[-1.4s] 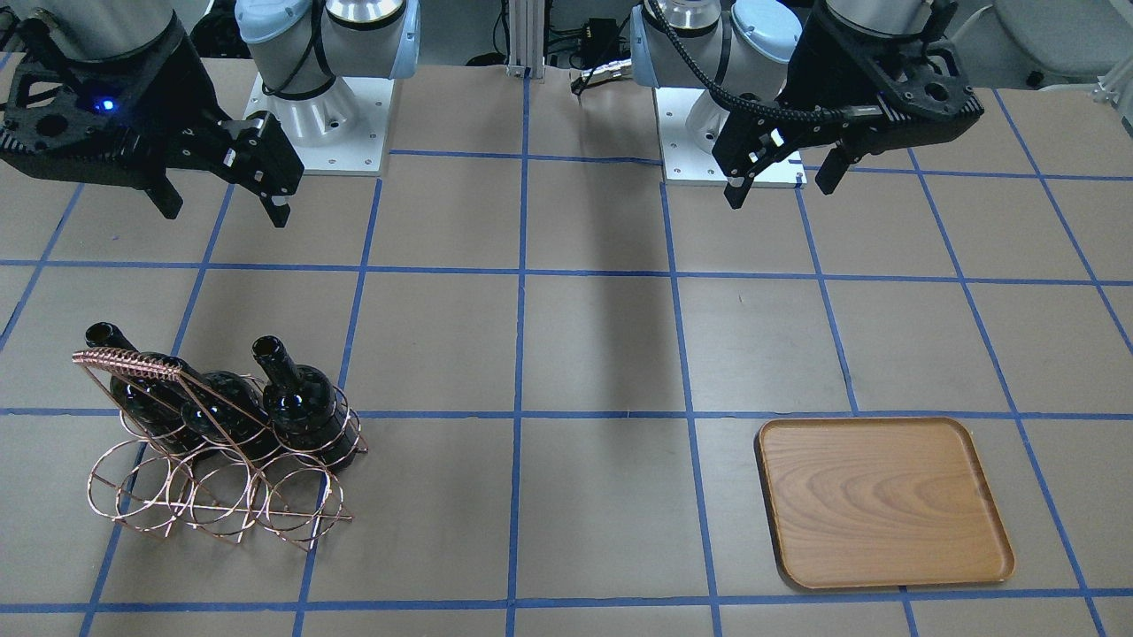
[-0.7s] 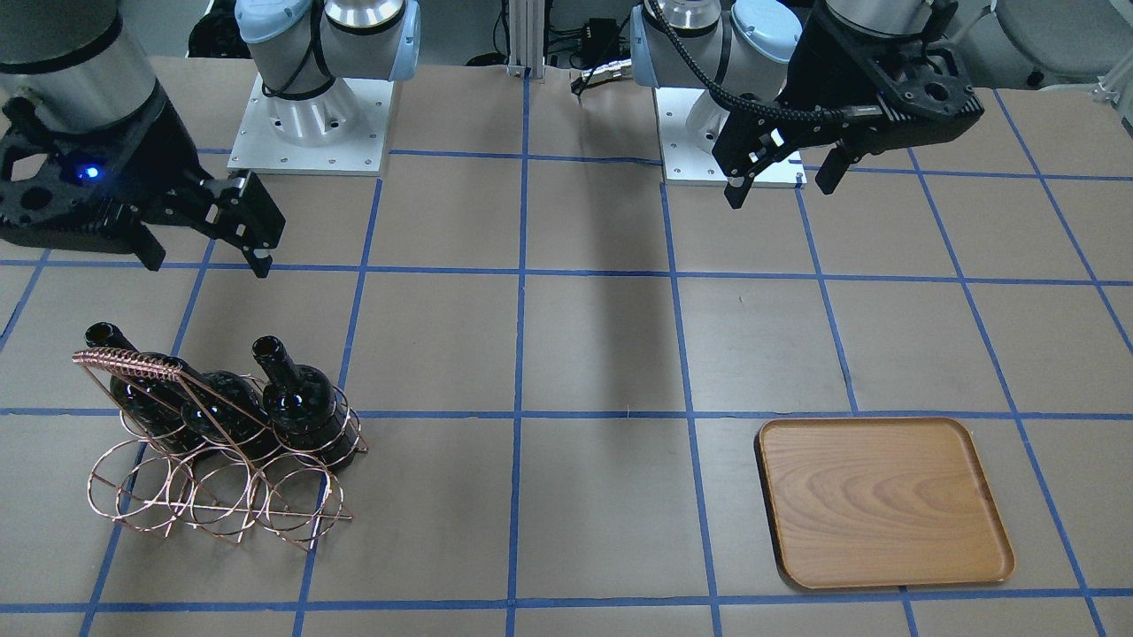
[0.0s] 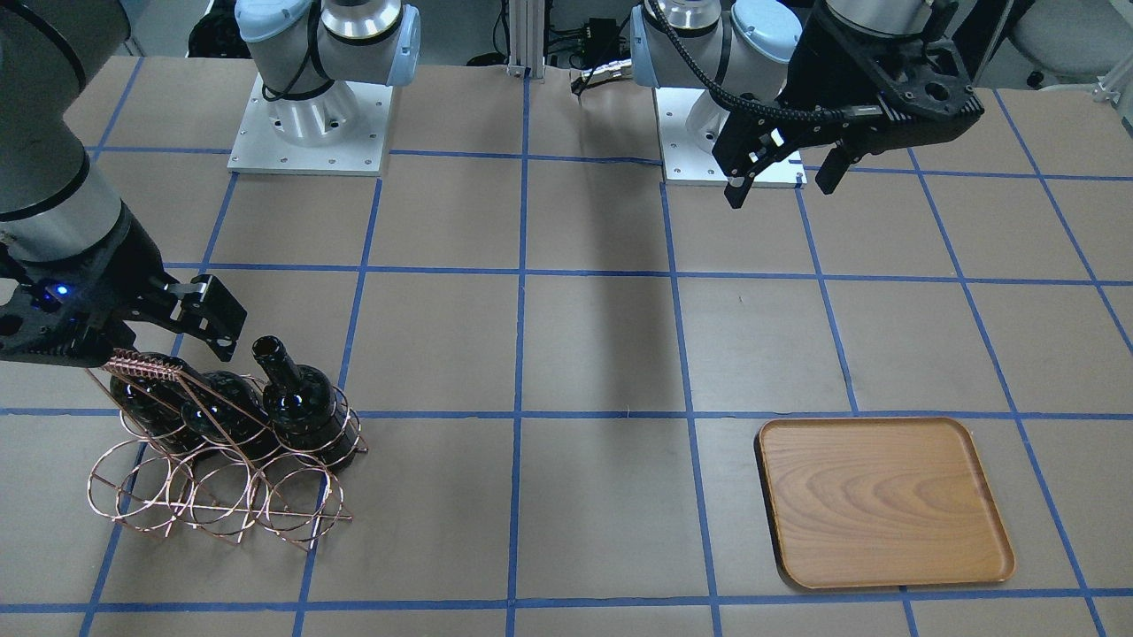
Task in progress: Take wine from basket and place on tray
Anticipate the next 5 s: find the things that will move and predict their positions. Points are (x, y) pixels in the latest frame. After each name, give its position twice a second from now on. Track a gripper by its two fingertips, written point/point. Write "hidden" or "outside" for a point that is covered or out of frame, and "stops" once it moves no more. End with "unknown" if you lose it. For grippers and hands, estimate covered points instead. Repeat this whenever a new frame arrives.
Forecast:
dark wine bottle: (223, 407) (223, 407) (223, 407) (223, 407) (223, 407) (223, 407) (218, 394) (211, 374) (250, 350) (357, 318) (463, 287)
robot's right gripper: (227, 355)/(133, 349) (233, 374)/(142, 369) (232, 380)/(142, 379) (223, 382)/(139, 381) (223, 383)/(157, 381) (208, 392)/(165, 391) (204, 393)/(173, 393) (187, 371)/(155, 371) (157, 265)/(120, 264) (230, 148)/(194, 146) (453, 193)/(423, 188)

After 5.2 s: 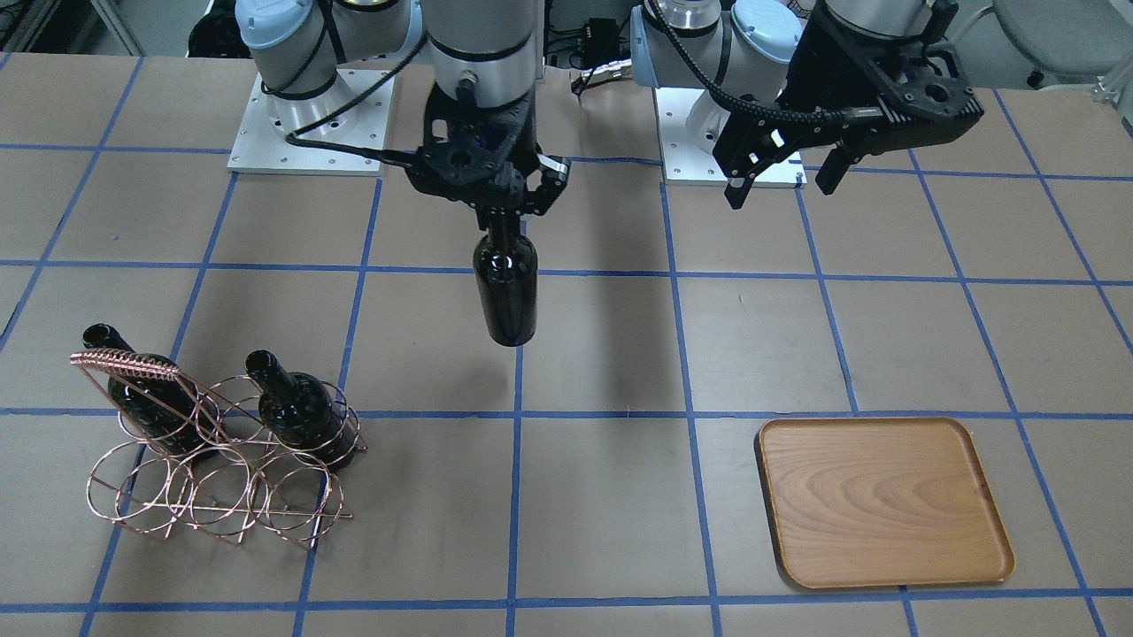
dark wine bottle: (506, 274) (534, 294) (561, 313) stops
robot's left gripper: (818, 189)/(735, 203) (818, 189)/(735, 202) (818, 189)/(735, 202) (818, 189)/(735, 202) (817, 189)/(735, 202) (817, 189)/(734, 202) (814, 191)/(731, 205) (742, 240)/(660, 254) (611, 250)/(532, 257) (594, 243)/(522, 247) (589, 253)/(525, 254)
robot's right gripper: (518, 230)/(489, 225) (574, 266)/(548, 261) (578, 272)/(552, 267) (585, 273)/(534, 264) (474, 261)/(384, 257) (346, 229)/(243, 235) (335, 227)/(234, 234) stops

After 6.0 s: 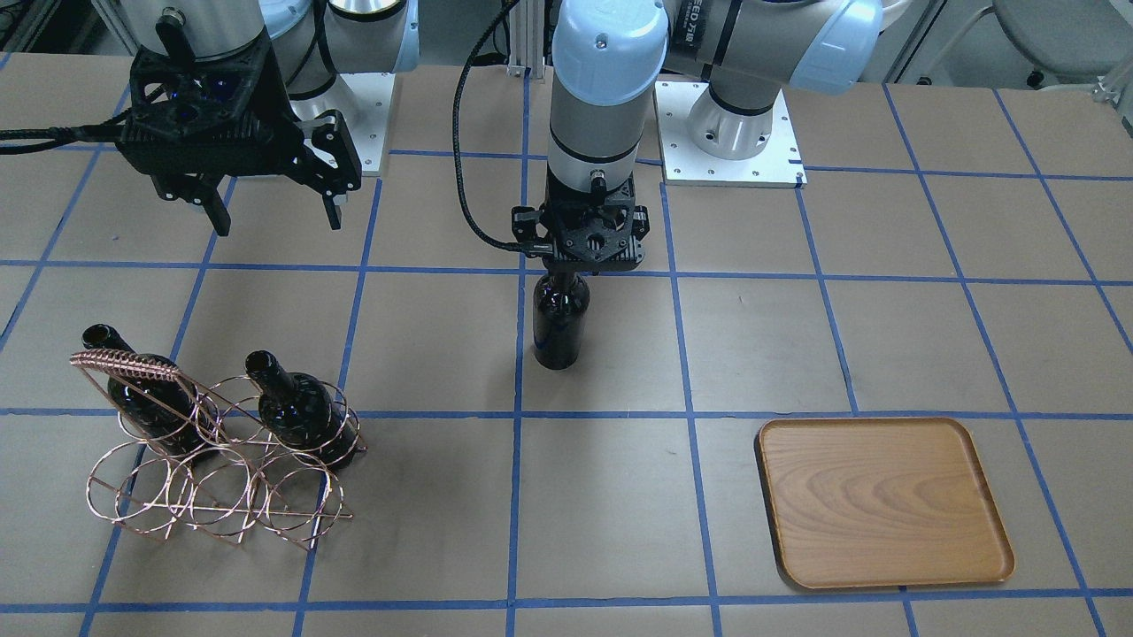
dark wine bottle: (561, 313) (565, 313) (605, 327) (722, 372) (839, 418) (931, 454) (928, 461) (926, 468) stops
robot's left gripper: (593, 267)/(551, 268) (584, 269)/(559, 269) (607, 273)/(581, 274) (758, 320)/(729, 319) (957, 363)/(929, 363) (1019, 414)/(990, 414) (1014, 429)/(985, 429) (1024, 423)/(953, 421) (1036, 349)/(946, 346) (932, 257)/(838, 258) (867, 200)/(778, 202)

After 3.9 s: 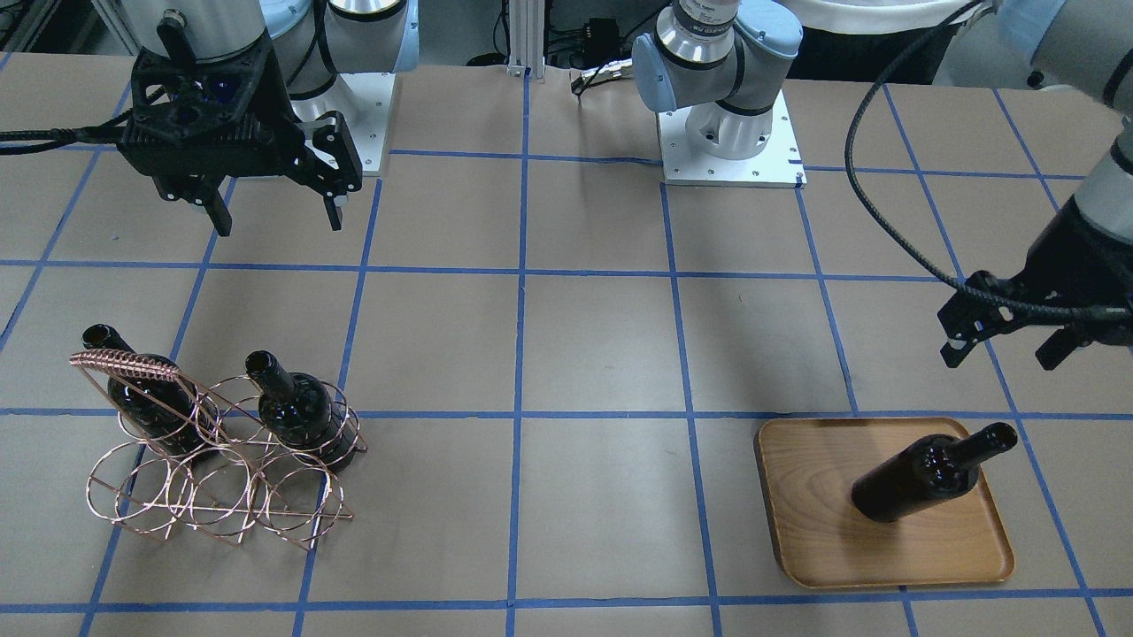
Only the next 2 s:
robot's left gripper: (1036, 363)/(947, 361) (951, 267)/(856, 267) (869, 204)/(779, 205) (862, 195)/(773, 197) (861, 195)/(772, 197)

